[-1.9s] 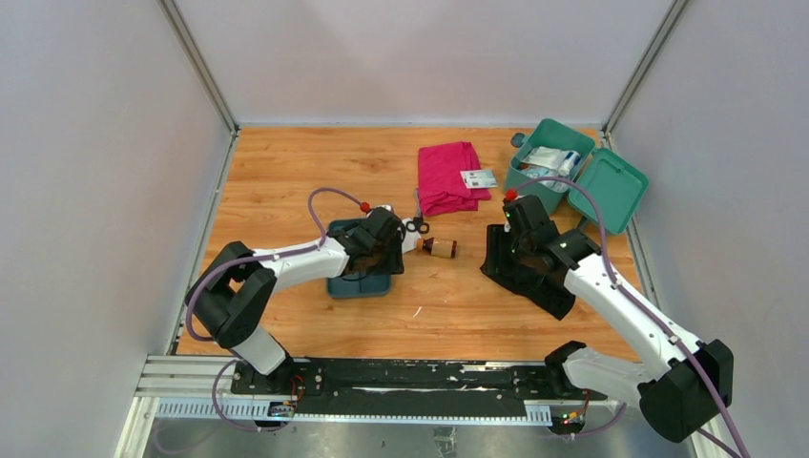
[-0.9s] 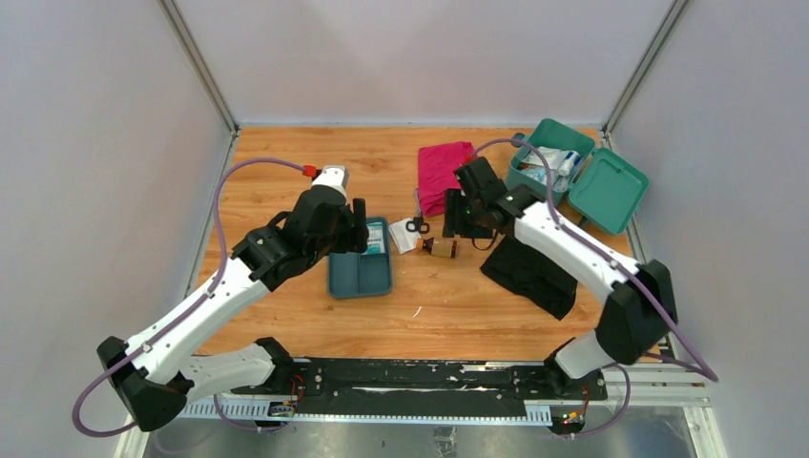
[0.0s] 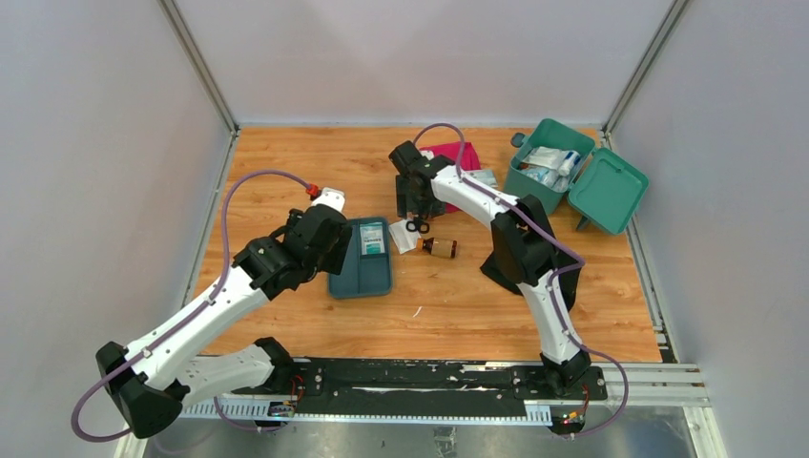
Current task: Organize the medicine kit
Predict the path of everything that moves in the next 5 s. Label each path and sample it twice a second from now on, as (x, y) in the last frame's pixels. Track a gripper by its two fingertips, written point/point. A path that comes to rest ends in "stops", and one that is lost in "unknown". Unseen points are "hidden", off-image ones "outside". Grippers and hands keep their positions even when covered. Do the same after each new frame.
black-handled scissors: (417, 218) (417, 218) (417, 219) (421, 227) (420, 231) (418, 228) (406, 235) (371, 255) (352, 262) (348, 263) (344, 269)
robot's left gripper: (303, 244)/(334, 253) (301, 244)/(333, 252) (300, 245)/(332, 253) (300, 245)/(332, 253) (300, 245)/(332, 254) (299, 245)/(332, 253) (293, 242)/(326, 249) (273, 239)/(311, 241) stops
robot's right gripper: (408, 217)/(432, 216) (408, 217)/(429, 216) (415, 220)/(423, 219) (420, 228)/(428, 228) (417, 233)/(425, 233) (414, 228)/(422, 228) (401, 235)/(409, 235) (360, 258)/(368, 258) (345, 264)/(354, 265) stops

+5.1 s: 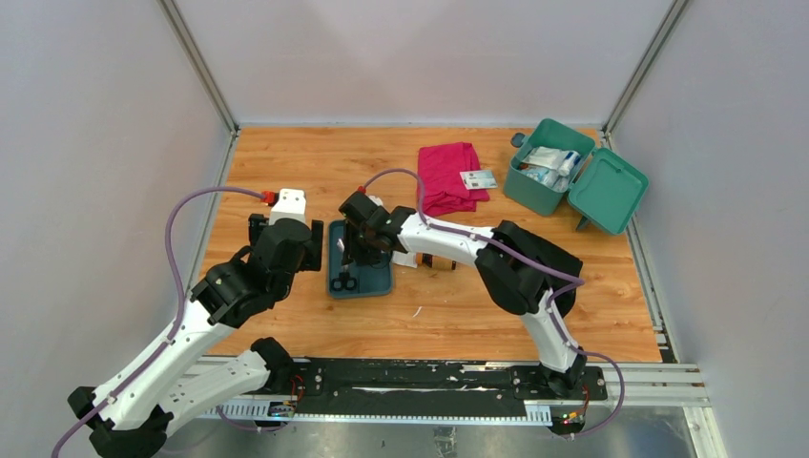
white and teal sachet: (479, 178) (479, 178) hidden (479, 178) hidden hidden hidden (471, 158) (423, 199) (374, 240) (369, 233)
robot's left gripper: (275, 239)/(312, 242) (276, 239)/(313, 242) (280, 240)/(317, 244) (298, 237)/(333, 242) (297, 236)/(332, 241) (297, 236)/(332, 242) (297, 236)/(332, 241) (295, 235)/(330, 241) (289, 234)/(325, 239) stops
robot's right gripper: (344, 262)/(357, 262) (393, 227)/(410, 226) (466, 198)/(491, 193) (477, 182)/(495, 169) (471, 193)/(482, 175) (477, 177)/(478, 174) (479, 165)/(479, 165) (471, 147)/(471, 147) (408, 199)/(408, 199) (377, 228)/(377, 228) (370, 221)/(370, 221)

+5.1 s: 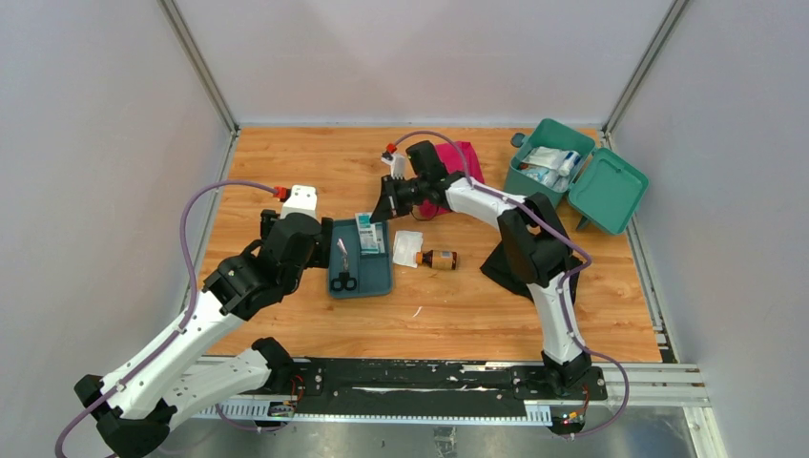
brown medicine bottle: (437, 259) (437, 259) (437, 259) (437, 259) (437, 259) (437, 259) hidden hidden hidden (540, 159) (536, 163)
robot's right gripper: (370, 221)/(370, 221) (376, 228)/(378, 228) (382, 220)/(388, 218) (397, 229)/(410, 220) (429, 251)/(441, 226) (438, 272)/(445, 247) (440, 270)/(445, 252) (441, 257)/(447, 244) (510, 160)/(526, 159) (539, 145)/(552, 153) (537, 156)/(550, 164)

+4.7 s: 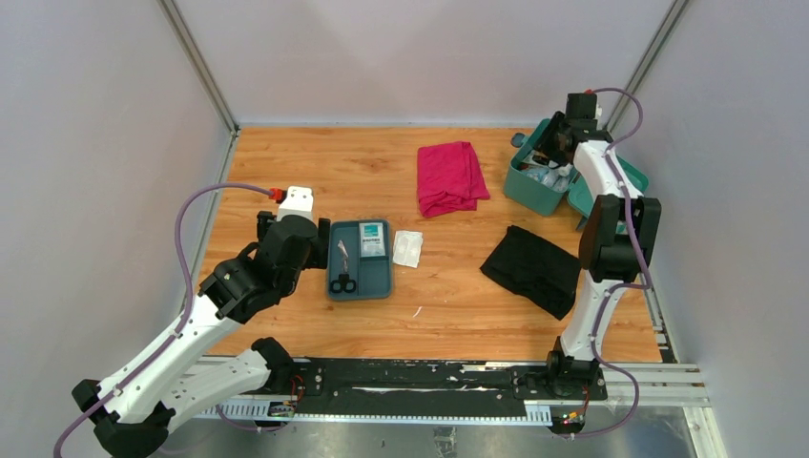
robot's left gripper: (283, 237)/(320, 240) (283, 237)/(320, 240) (282, 237)/(319, 240) (284, 237)/(320, 241) (293, 240)/(328, 245) (298, 238)/(333, 242) (309, 230)/(344, 233) (361, 211)/(393, 217) (392, 227)/(419, 234) (396, 231)/(421, 235) (384, 233)/(409, 235)
robot's right gripper: (538, 148)/(550, 156) (538, 156)/(552, 165) (545, 142)/(562, 153) (553, 117)/(575, 125) (499, 180)/(530, 181) (510, 210)/(546, 217) (509, 225)/(543, 232) (492, 237)/(518, 250) (462, 251)/(486, 260) stops

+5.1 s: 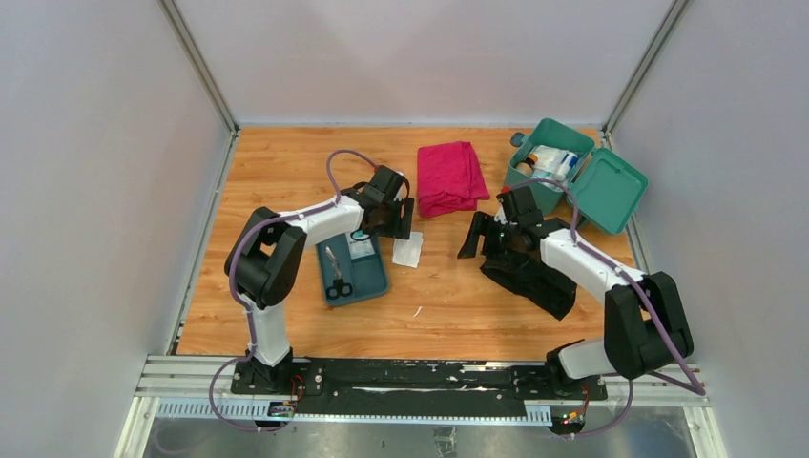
robot's left gripper: (383, 234)/(408, 236) (388, 237)/(407, 239) (394, 243)/(402, 244) (398, 245)/(400, 246) (399, 246)/(401, 246) (400, 246)/(401, 246) (400, 246)/(401, 246) (401, 246)/(402, 246) (402, 247)/(403, 247) (387, 204)/(396, 204) (312, 212)/(327, 212)
robot's right gripper: (459, 256)/(483, 264) (444, 247)/(462, 254) (427, 246)/(440, 254) (420, 242)/(431, 250) (415, 245)/(426, 254) (413, 246)/(424, 255) (410, 244)/(420, 253) (417, 251)/(420, 253) (420, 251)/(420, 251) (428, 238)/(428, 238) (402, 236)/(402, 236)

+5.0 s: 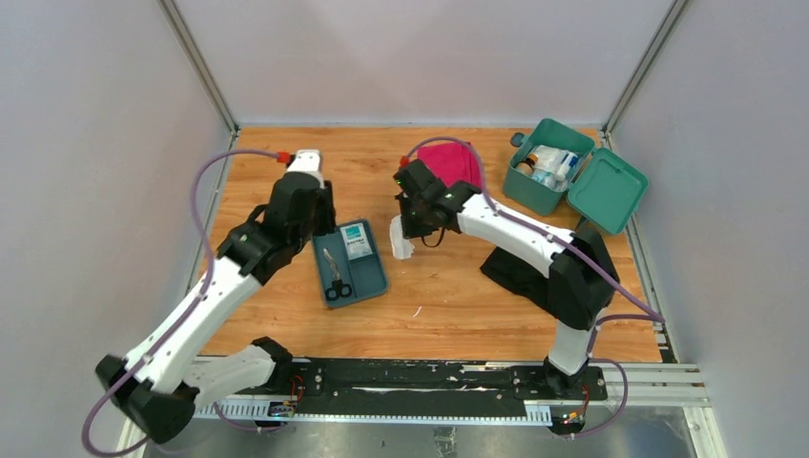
white gauze packet: (401, 237) (401, 255) (391, 267) (387, 270) (386, 271) (394, 263) (397, 261) (392, 264) (387, 267) (381, 271) (377, 276)
robot's left gripper: (319, 210)/(334, 210) (265, 236)/(282, 233) stops
robot's right gripper: (406, 234)/(406, 234) (397, 256)/(397, 256) (391, 257)/(391, 257) (386, 261)/(386, 261) (381, 266)/(381, 266) (391, 255)/(391, 255) (394, 253)/(394, 253) (389, 260)/(389, 260) (382, 263)/(382, 263) (373, 265)/(373, 265) (371, 271)/(371, 271)

